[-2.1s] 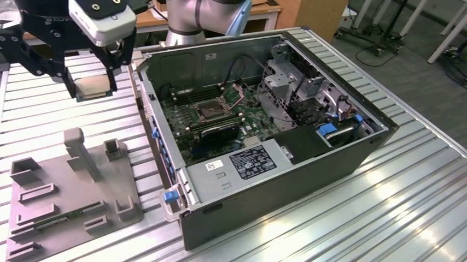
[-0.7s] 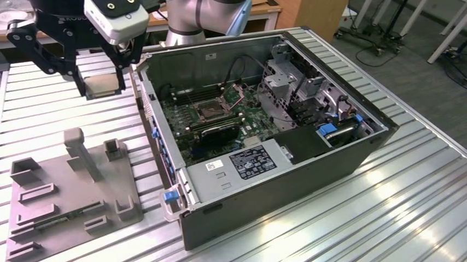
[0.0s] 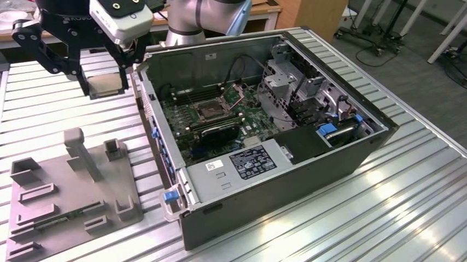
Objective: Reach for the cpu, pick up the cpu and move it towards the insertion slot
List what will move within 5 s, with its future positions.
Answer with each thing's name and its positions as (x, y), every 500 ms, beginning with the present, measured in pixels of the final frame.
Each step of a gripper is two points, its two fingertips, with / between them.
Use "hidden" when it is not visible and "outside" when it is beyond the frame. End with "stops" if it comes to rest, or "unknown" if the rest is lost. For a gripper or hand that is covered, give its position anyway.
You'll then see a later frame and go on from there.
silver square CPU: (105, 84) (108, 84) (112, 83) (116, 83) (118, 82) (122, 82) (125, 81) (128, 81) (131, 80) (135, 79) (140, 78)
gripper: (125, 86)/(92, 91) (128, 85)/(95, 90) (131, 85)/(99, 90) (134, 84)/(103, 89) (137, 84)/(106, 89) (140, 83)/(109, 88) (142, 83)/(112, 88) (146, 82)/(115, 87) (149, 81)/(119, 86) (153, 81)/(124, 85) (157, 80)/(128, 85)

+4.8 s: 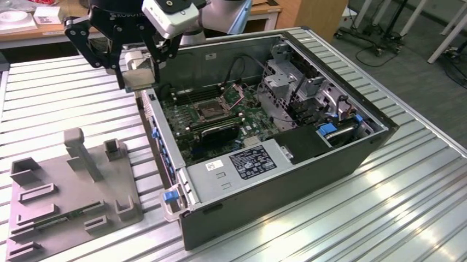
silver square CPU: (138, 79) (142, 78) (146, 77) (150, 77) (154, 76) (157, 76) (160, 75) (162, 74) (164, 74) stops
gripper: (155, 80)/(126, 85) (159, 80)/(130, 84) (163, 79)/(134, 84) (166, 78)/(138, 83) (169, 78)/(141, 82) (172, 77)/(144, 82) (175, 77)/(147, 81) (178, 76)/(151, 81) (180, 76)/(153, 80) stops

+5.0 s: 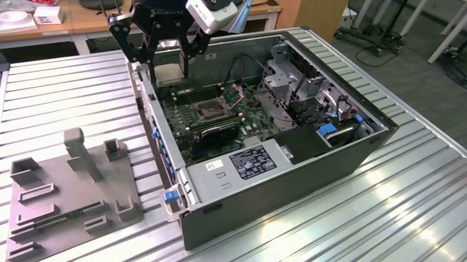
silver square CPU: (168, 74) (169, 73) (170, 73) (172, 72) (173, 72) (175, 72) (178, 72) (180, 72) (181, 71) (183, 71) (185, 69)
gripper: (183, 76)/(156, 80) (184, 75)/(157, 80) (185, 75)/(158, 79) (186, 75)/(159, 79) (187, 75)/(161, 79) (190, 74)/(163, 79) (191, 74)/(165, 78) (193, 74)/(167, 78) (194, 74)/(168, 78) (196, 74)/(170, 78) (197, 72)/(172, 76)

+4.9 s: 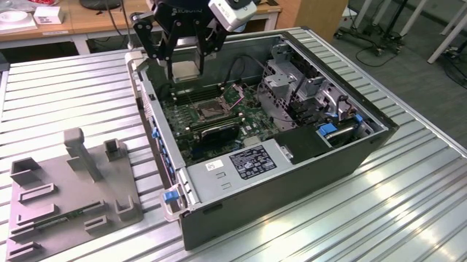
silver square CPU: (185, 70) (187, 68) (190, 66) (192, 65) (194, 63) (197, 62) (198, 61) (199, 60) stops
gripper: (197, 73)/(172, 77) (199, 71)/(174, 74) (201, 69)/(177, 72) (203, 67)/(179, 71) (205, 66)/(181, 70) (207, 65)/(184, 69) (208, 64)/(185, 67) (209, 62)/(186, 66) stops

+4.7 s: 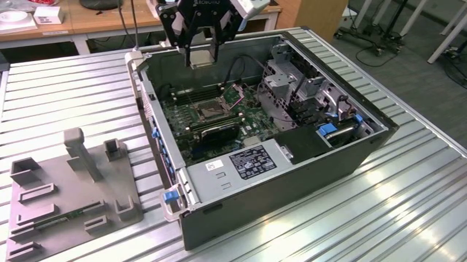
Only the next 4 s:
silver square CPU: (201, 58) (201, 57) (201, 56) (201, 55) (201, 53) (203, 51) (205, 48) (208, 46) (211, 45)
gripper: (211, 61)/(189, 64) (211, 61)/(189, 64) (211, 61)/(189, 64) (211, 60)/(188, 63) (210, 57)/(188, 59) (212, 53)/(191, 56) (215, 51)/(194, 54) (217, 49)/(198, 52) (219, 48)/(200, 50)

